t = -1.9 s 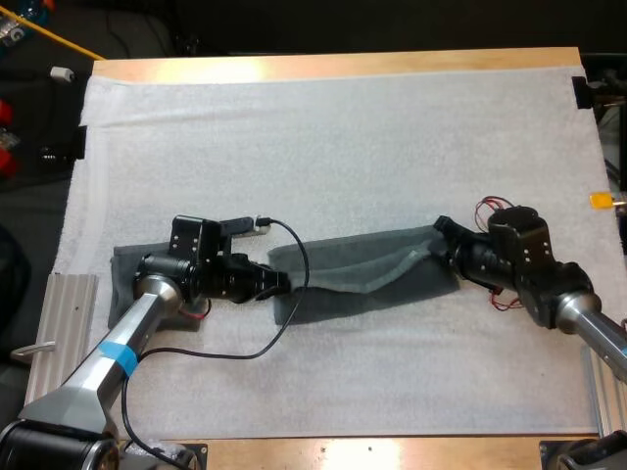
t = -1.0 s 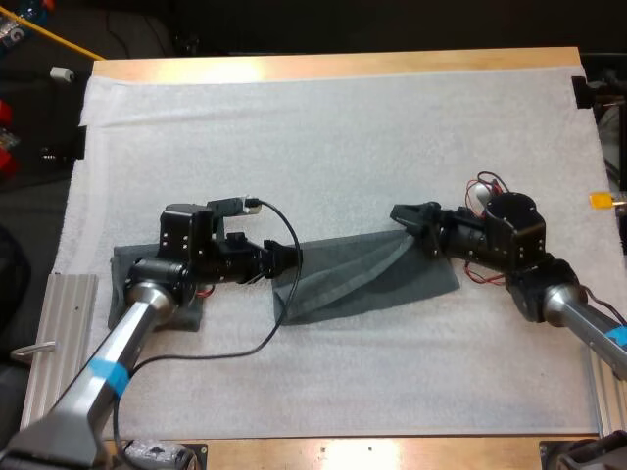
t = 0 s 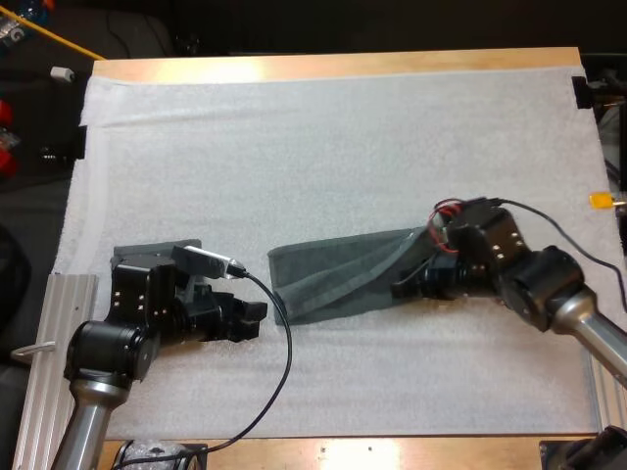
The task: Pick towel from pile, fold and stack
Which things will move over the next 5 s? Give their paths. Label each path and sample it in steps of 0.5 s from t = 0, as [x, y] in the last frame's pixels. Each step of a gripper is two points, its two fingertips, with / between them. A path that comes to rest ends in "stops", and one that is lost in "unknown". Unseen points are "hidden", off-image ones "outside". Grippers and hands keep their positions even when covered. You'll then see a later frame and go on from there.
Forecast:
dark grey towel: [362, 273] [362, 273] [362, 273] [361, 272] [361, 271] [361, 271] [361, 271] [361, 271] [372, 271] [414, 272] [447, 279]
robot's left gripper: [237, 296]/[268, 299] [236, 305]/[267, 309] [236, 309]/[267, 313] [236, 312]/[267, 315] [241, 314]/[271, 317] [258, 317]/[283, 316] [262, 292]/[286, 287] [261, 289]/[285, 285] [261, 289]/[285, 285] [260, 302]/[285, 299] [258, 314]/[284, 315]
robot's right gripper: [407, 269]/[407, 269] [371, 291]/[371, 291] [361, 294]/[361, 294] [325, 242]/[325, 242] [317, 185]/[334, 176] [371, 209]/[412, 185] [437, 205]/[477, 192] [439, 234]/[472, 232] [421, 257]/[444, 257] [480, 263]/[481, 262] [523, 266]/[525, 265]

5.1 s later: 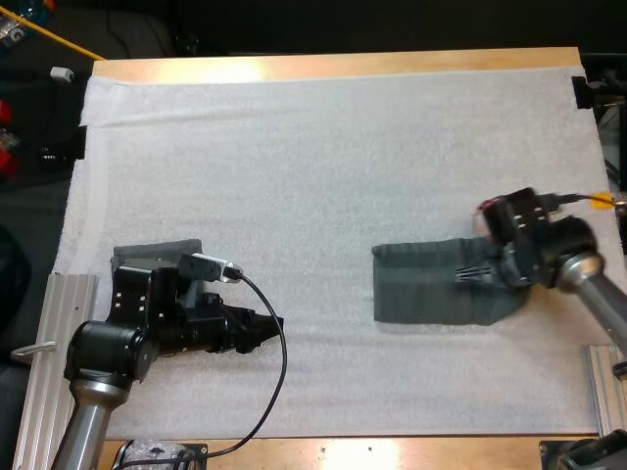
dark grey towel: [452, 280] [415, 279] [413, 280] [413, 280] [413, 280] [413, 280] [413, 280] [413, 280] [413, 280] [413, 280] [420, 280]
robot's left gripper: [258, 314]/[284, 315] [258, 314]/[284, 315] [258, 314]/[284, 315] [258, 316]/[284, 318] [258, 316]/[284, 318] [260, 298]/[286, 305] [293, 288]/[328, 288] [350, 293]/[384, 285] [369, 302]/[399, 287] [384, 299]/[415, 281] [415, 308]/[441, 295]
robot's right gripper: [504, 268]/[505, 268] [398, 272]/[399, 272] [359, 290]/[398, 283] [333, 309]/[366, 297] [390, 295]/[429, 269] [460, 319]/[504, 289] [495, 325]/[543, 296] [501, 336]/[550, 313] [511, 353]/[560, 330] stops

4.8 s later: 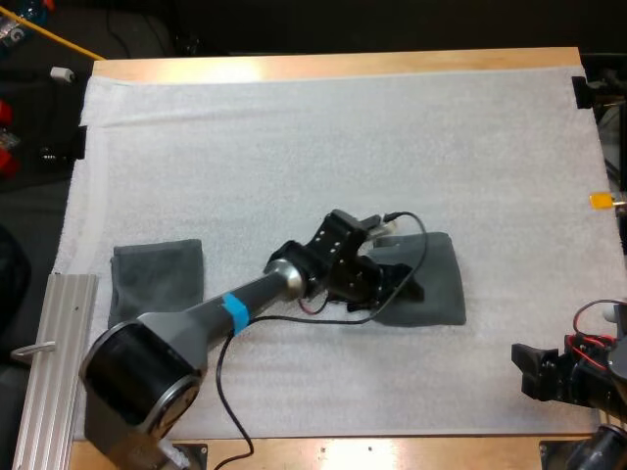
dark grey towel: [415, 280] [427, 279] [331, 274] [242, 275] [169, 276] [164, 279] [159, 282] [157, 284] stops
robot's left gripper: [402, 307]/[436, 290] [429, 297]/[431, 297] [348, 277]/[350, 277] [218, 276]/[220, 277] [167, 272]/[169, 272] [151, 273]/[153, 273] [133, 269]/[149, 270] [98, 265]/[146, 266] [132, 289]/[174, 282] [145, 304]/[184, 294] [135, 245]/[175, 235]
robot's right gripper: [511, 353]/[560, 330] [511, 353]/[560, 330] [511, 353]/[560, 330] [511, 353]/[560, 330] [511, 352]/[560, 330] [511, 352]/[560, 330] [511, 352]/[560, 330] [511, 352]/[560, 330] [509, 355]/[557, 333] [477, 350]/[517, 325] [474, 345]/[514, 320]

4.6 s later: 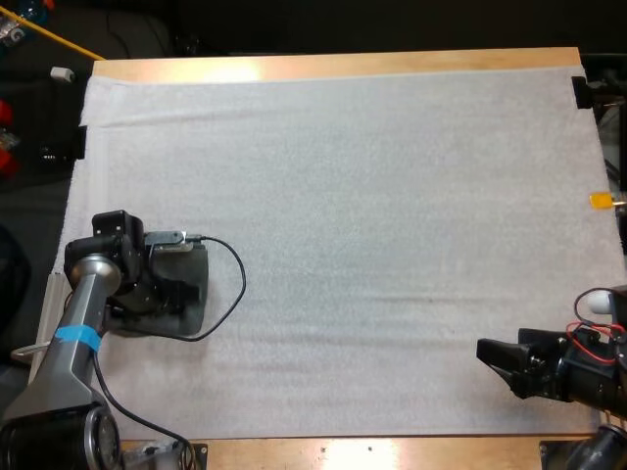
robot's left gripper: [144, 301]/[184, 292] [136, 242]/[175, 231] [153, 257]/[189, 246] [131, 208]/[171, 197] [102, 214]/[149, 204] [119, 229]/[170, 225] [124, 241]/[176, 239] [122, 252]/[174, 251] [106, 329]/[161, 330] [106, 397]/[161, 399] [111, 401]/[166, 405]
robot's right gripper: [475, 347]/[515, 322] [474, 344]/[513, 319] [472, 340]/[511, 314] [473, 343]/[512, 318] [468, 323]/[512, 294] [436, 258]/[480, 235] [550, 239]/[604, 233] [602, 266]/outside outside outside outside

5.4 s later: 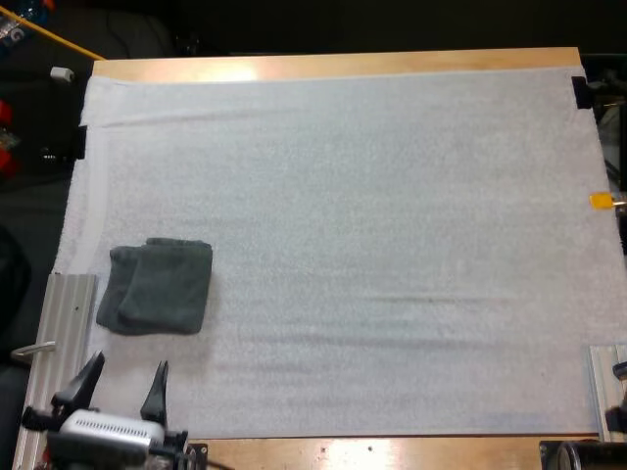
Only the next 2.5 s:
robot's left gripper: [103, 365]/[160, 370] [130, 344]/[181, 348] [135, 343]/[185, 347] [137, 343]/[187, 348] [144, 343]/[192, 351] [144, 343]/[192, 351]
robot's right gripper: outside [606, 319]/outside [590, 321]/outside stops

